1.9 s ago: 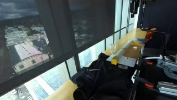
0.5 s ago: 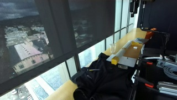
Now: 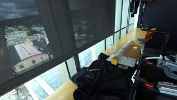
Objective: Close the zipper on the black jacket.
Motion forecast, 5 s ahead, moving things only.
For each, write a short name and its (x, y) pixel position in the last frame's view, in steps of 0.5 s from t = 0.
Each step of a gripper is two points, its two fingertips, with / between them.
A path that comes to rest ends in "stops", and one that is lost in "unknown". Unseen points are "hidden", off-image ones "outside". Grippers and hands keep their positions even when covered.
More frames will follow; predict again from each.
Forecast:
gripper: (136, 13)/(133, 17) (136, 13)/(133, 17) (135, 15)/(132, 19) (126, 26)/(124, 30) (122, 40)/(120, 44) (118, 50)/(117, 55) (113, 56)/(112, 62) (111, 61)/(109, 67) (110, 64)/(109, 70) (111, 65)/(109, 71) (111, 65)/(110, 70)

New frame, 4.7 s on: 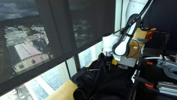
jacket zipper pull: (111, 68) (110, 68) (110, 69) (109, 69) (108, 71) (103, 75) (99, 79) (95, 87) (89, 96) hidden hidden
gripper: (111, 65)/(109, 71) (111, 66)/(110, 69) (111, 68)/(111, 68) (111, 68)/(110, 68) (109, 70)/(109, 70) (104, 72)/(104, 73) (100, 76)/(100, 77) (96, 82)/(96, 83) (91, 90)/(91, 91) (87, 98)/(87, 99) outside

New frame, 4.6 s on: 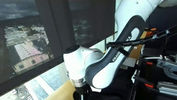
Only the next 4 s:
gripper: (86, 99)/outside outside outside (80, 94)/outside (88, 69)/(85, 79) (105, 54)/(102, 61) (116, 42)/(114, 46) (118, 36)/(117, 39) (120, 37)/(119, 41)

